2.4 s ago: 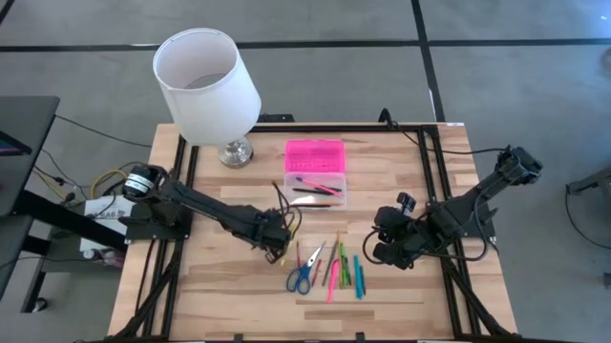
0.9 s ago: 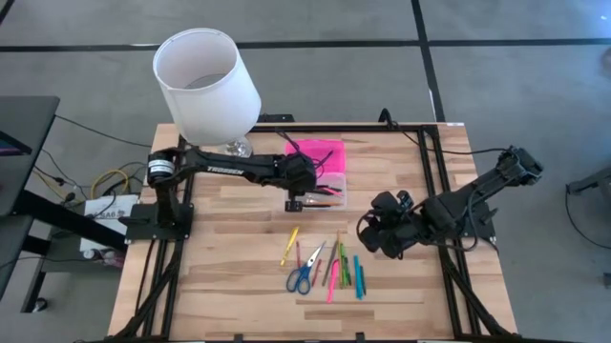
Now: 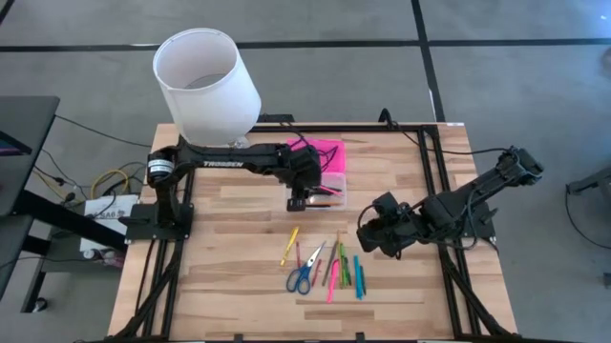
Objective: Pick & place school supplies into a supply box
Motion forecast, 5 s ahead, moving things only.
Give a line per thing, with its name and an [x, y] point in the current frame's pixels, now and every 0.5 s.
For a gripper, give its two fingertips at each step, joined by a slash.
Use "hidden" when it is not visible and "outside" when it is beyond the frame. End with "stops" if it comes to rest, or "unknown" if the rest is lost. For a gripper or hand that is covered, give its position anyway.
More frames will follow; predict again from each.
robot's left gripper: [312, 188]/[311, 196] [314, 195]/[311, 204] [308, 193]/[305, 202] [305, 194]/[303, 204] [305, 196]/[303, 205] [305, 196]/[303, 205] [304, 196]/[302, 205] [290, 197]/[288, 206] [269, 190]/[268, 199] [261, 206]/[261, 214] [266, 211]/[265, 219]
robot's right gripper: [363, 227]/[369, 224] [365, 262]/[370, 259] [361, 284]/[367, 282] [361, 285]/[367, 283] [364, 282]/[370, 279] [362, 281]/[368, 279] [362, 281]/[369, 280] [367, 279]/[368, 279] [368, 279]/[368, 279] [372, 277]/[372, 277] [367, 252]/[367, 251]

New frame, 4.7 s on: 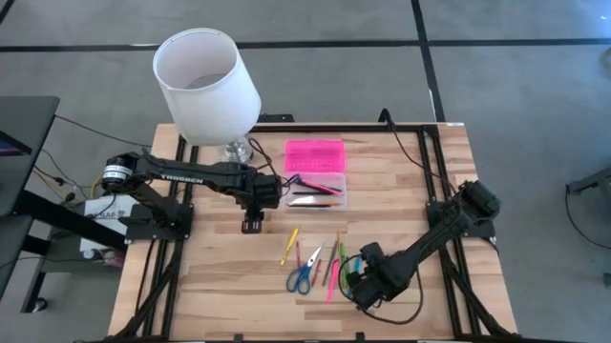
robot's left gripper: [263, 209]/[263, 217] [268, 213]/[268, 221] [264, 217]/[265, 226] [258, 216]/[262, 223] [261, 221]/[267, 227] [276, 232]/[282, 238] [284, 235]/[291, 240] [288, 238]/[294, 243] [288, 241]/[294, 246] [283, 240]/[285, 243] [272, 234]/[273, 237]
robot's right gripper: [374, 273]/[375, 273] [358, 233]/[358, 233] [335, 193]/[335, 193] [326, 187]/[327, 186] [329, 187]/[330, 184] [324, 191]/[326, 186] [333, 183]/[334, 178] [344, 187]/[346, 181] [347, 192]/[348, 186] [349, 204]/[350, 198] [356, 220]/[357, 213]

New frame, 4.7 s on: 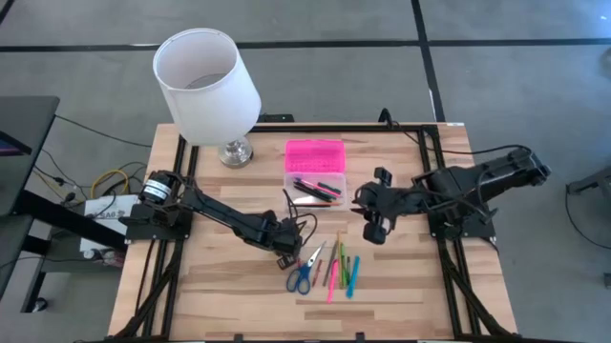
yellow pen: hidden hidden hidden hidden hidden [318, 188] [317, 191] [315, 196] [316, 203] stops
robot's left gripper: [280, 240]/[281, 242] [272, 233]/[272, 235] [271, 233]/[272, 236] [275, 232]/[275, 233] [299, 215]/[299, 216] [312, 184]/[312, 186] [317, 178]/[317, 180] [312, 184]/[311, 190] [309, 184]/[307, 194] [292, 182]/[289, 194] [279, 191]/[275, 203]
robot's right gripper: [352, 210]/[353, 204] [360, 228]/[360, 222] [367, 230]/[368, 224] [367, 230]/[369, 224] [367, 228]/[368, 222] [362, 234]/[364, 227] [360, 235]/[362, 230] [354, 236]/[358, 232] [351, 242]/[356, 240] [347, 268]/[352, 268] [352, 273]/[357, 273]

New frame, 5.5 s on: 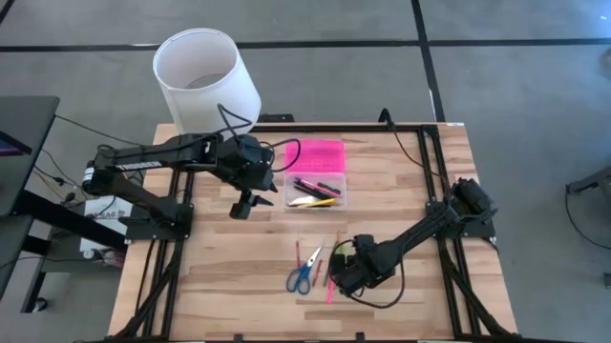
light blue pen: hidden [354, 279] [356, 281] [352, 277] [345, 270] [339, 264] hidden hidden [322, 188] stops
robot's left gripper: [278, 192]/[273, 204] [277, 192]/[272, 204] [277, 191]/[273, 203] [279, 188]/[275, 200] [281, 186]/[278, 198] [279, 186]/[278, 198] [268, 184]/[268, 196] [243, 170]/[248, 181] [240, 170]/[246, 181] [242, 170]/[248, 181] [247, 176]/[251, 188]
robot's right gripper: [354, 267]/[360, 267] [353, 276]/[359, 276] [359, 278]/[363, 278] [366, 275]/[369, 274] [367, 264]/[369, 263] [348, 223]/[350, 222] [327, 185]/[328, 184] [317, 181]/[318, 179] [319, 185]/[320, 183] [320, 188]/[321, 184] [320, 193]/[322, 186]

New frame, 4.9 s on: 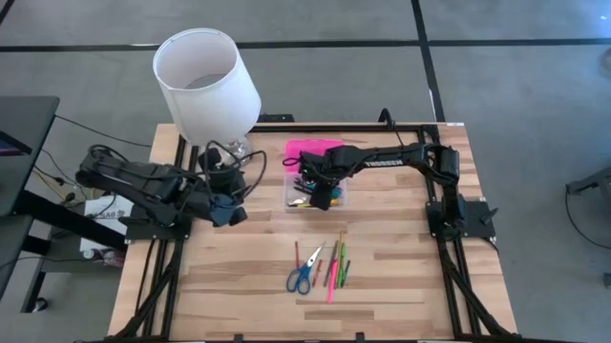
robot's left gripper: [245, 173]/[250, 185] [259, 187]/[260, 199] [283, 201]/[280, 213] [294, 223]/[287, 232] [302, 233]/[295, 240] [312, 241]/[303, 247] [304, 248]/[295, 254] [303, 254]/[294, 259] [301, 247]/[297, 251] [297, 242]/[295, 245] [293, 239]/[291, 241]
robot's right gripper: [320, 192]/[322, 185] [325, 187]/[327, 180] [351, 195]/[354, 187] [369, 211]/[372, 202] [381, 218]/[385, 210] [388, 216]/[392, 209] stops

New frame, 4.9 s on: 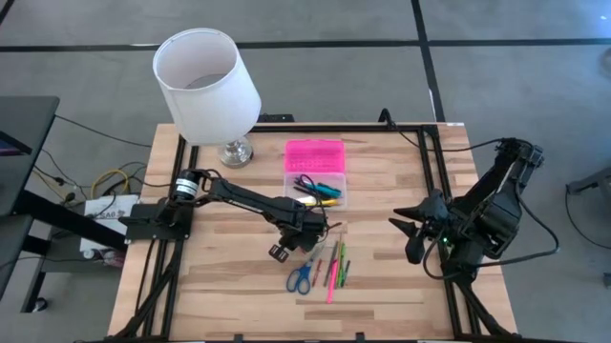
short red pen: [295, 251] [295, 250] hidden hidden hidden hidden hidden [310, 181] stops
robot's left gripper: [293, 239]/[291, 241] [293, 237]/[292, 240] [295, 235]/[294, 238] [296, 235]/[295, 237] [296, 234]/[296, 235] [305, 221]/[305, 221] [312, 179]/[312, 179] [308, 174]/[307, 180] [306, 184]/[304, 191] [271, 178]/[270, 185] [232, 162]/[230, 171]
robot's right gripper: [390, 219]/[393, 212] [390, 219]/[394, 211] [390, 218]/[394, 211] [389, 216]/[393, 209] [389, 216]/[393, 209] [390, 215]/[394, 207] [390, 215]/[394, 208] [385, 221]/[389, 215] [368, 235]/[373, 230] [356, 255]/[362, 253] [349, 259]/[356, 259]

